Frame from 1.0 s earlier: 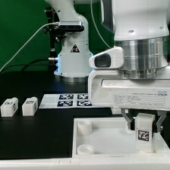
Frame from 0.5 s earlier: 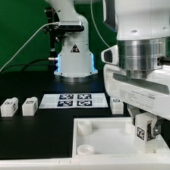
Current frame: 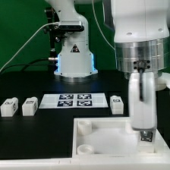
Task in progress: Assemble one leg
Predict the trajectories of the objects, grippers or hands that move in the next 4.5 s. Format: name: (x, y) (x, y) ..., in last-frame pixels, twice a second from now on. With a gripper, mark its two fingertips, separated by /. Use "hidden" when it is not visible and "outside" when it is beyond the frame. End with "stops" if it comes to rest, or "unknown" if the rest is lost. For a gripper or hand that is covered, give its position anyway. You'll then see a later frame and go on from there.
gripper: (147, 127)/(147, 134) (149, 123)/(149, 138) (138, 125)/(158, 137) (128, 128)/(163, 132) (137, 129)/(152, 132) (139, 127)/(147, 134) (143, 126)/(144, 134) (144, 124)/(143, 137) (137, 109)/(147, 120) (140, 97)/(161, 105)

